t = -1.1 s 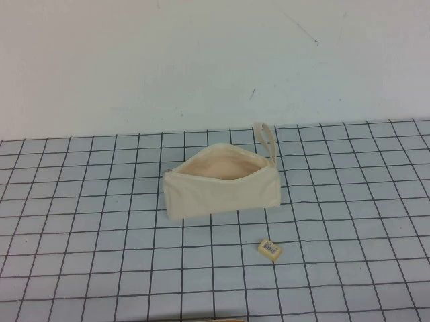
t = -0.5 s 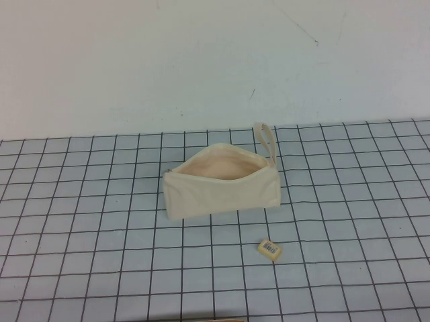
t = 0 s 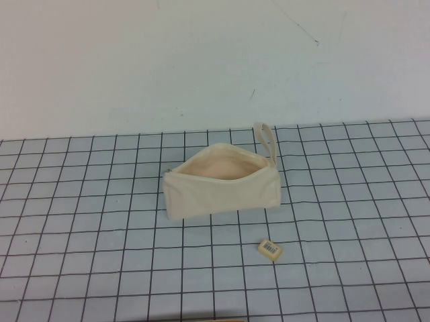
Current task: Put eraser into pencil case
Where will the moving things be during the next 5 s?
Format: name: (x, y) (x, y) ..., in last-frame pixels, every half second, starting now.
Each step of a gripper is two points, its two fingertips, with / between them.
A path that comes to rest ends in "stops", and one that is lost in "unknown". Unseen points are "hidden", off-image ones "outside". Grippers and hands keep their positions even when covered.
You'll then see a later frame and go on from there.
small yellow eraser: (270, 250) (270, 250) (270, 250) (270, 250) (270, 250) (270, 250) (270, 250) (251, 207) (223, 142) hidden hidden
robot's right gripper: outside outside outside outside (329, 239)/(338, 229) (258, 250)/(269, 233) (267, 255)/(274, 242) (250, 227)/(256, 218) (215, 150)/(226, 135) (230, 101)/(234, 96) (356, 74)/(356, 74)

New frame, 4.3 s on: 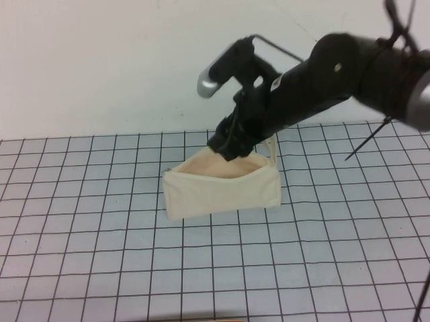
robot's right gripper: (213, 145)/(228, 127) (290, 56)/(290, 55) (396, 161)/(396, 160) outside outside outside outside outside outside outside outside

